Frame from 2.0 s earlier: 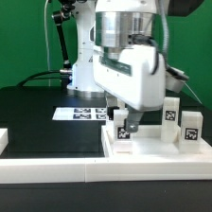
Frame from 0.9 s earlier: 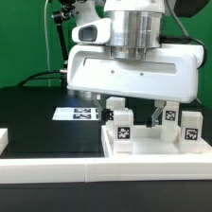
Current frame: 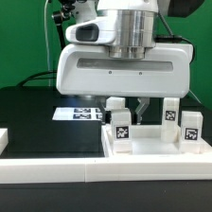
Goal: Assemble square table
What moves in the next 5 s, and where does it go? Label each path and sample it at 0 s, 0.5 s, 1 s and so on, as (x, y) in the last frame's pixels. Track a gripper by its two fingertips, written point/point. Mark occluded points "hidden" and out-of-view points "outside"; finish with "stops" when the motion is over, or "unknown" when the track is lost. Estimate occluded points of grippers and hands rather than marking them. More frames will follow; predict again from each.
white table leg with tags: (122, 132) (119, 132) (117, 132) (120, 133) (122, 133) stops
white square tabletop with attached legs: (155, 142) (151, 142) (149, 142) (152, 142) (153, 142) (155, 142) stops
gripper: (109, 123)/(132, 123) (111, 123)/(130, 124) (109, 123)/(125, 126) (114, 123)/(126, 128) (118, 123)/(124, 128) (120, 123)/(122, 128) (124, 123)/(122, 128) (122, 121)/(130, 131) (115, 121)/(139, 131) (111, 122)/(146, 129) (108, 123)/(147, 128)

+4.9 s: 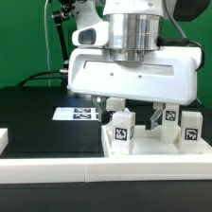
gripper: (108, 123)/(147, 128) (113, 125)/(138, 127) (116, 125)/(134, 127) (117, 125)/(130, 128) (120, 124)/(127, 129) (125, 124)/(122, 128) (126, 124)/(123, 129) (121, 122)/(130, 132) (114, 122)/(139, 131) (108, 123)/(143, 130) (101, 124)/(141, 128)

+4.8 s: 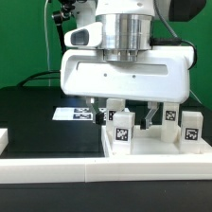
white table leg with tags: (123, 133) (120, 133) (118, 132) (118, 133) (120, 133) (121, 134) stops
white square tabletop with attached legs: (155, 142) (152, 142) (149, 142) (150, 142) (152, 142) (154, 142) stops
gripper: (103, 124)/(142, 128) (99, 125)/(140, 127) (103, 125)/(132, 127) (108, 125)/(126, 127) (111, 125)/(124, 129) (118, 125)/(123, 129) (123, 125)/(122, 129) (123, 123)/(121, 131) (117, 122)/(128, 131) (108, 121)/(139, 129) (105, 121)/(143, 127)

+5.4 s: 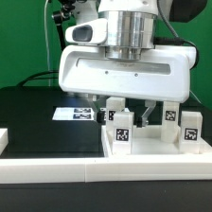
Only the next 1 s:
white table leg with tags: (123, 134) (119, 133) (116, 132)
white square tabletop with attached legs: (155, 142) (152, 142) (150, 141)
gripper: (104, 122)/(137, 126) (111, 123)/(129, 125) (107, 122)/(124, 125)

